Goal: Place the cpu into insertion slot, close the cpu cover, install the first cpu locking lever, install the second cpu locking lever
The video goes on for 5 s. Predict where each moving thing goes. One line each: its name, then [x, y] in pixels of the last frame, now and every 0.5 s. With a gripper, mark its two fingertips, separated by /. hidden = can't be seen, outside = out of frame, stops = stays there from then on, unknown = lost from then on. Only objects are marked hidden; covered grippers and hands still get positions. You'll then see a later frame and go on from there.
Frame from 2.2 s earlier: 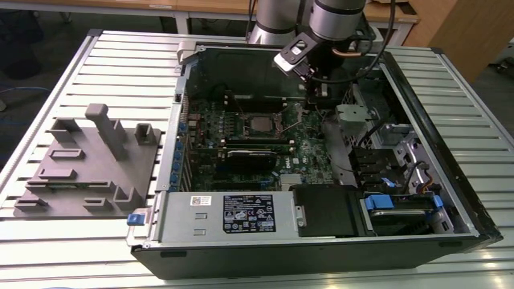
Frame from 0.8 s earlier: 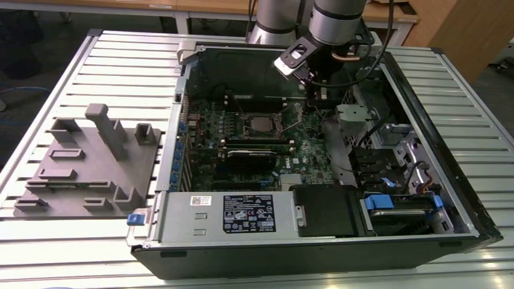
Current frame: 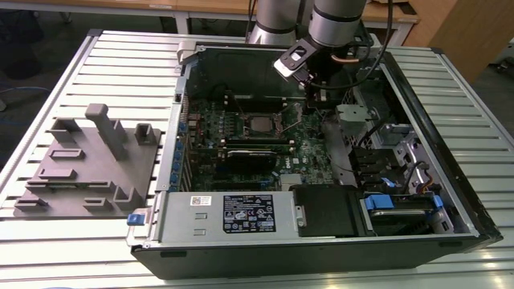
metal cpu socket cover: [288, 118] [288, 118] [287, 117] [286, 117] [286, 116] [285, 116] [285, 116] [284, 115] [281, 114] [278, 114] [276, 113]
gripper: [308, 114]/[308, 114] [307, 114]/[307, 114] [304, 114]/[304, 114] [301, 114]/[301, 114] [298, 114]/[298, 114] [297, 114]/[297, 114] [296, 114]/[296, 114] [294, 114]/[294, 114] [290, 114]/[290, 114] [283, 114]/[283, 114] [281, 114]/[281, 114]

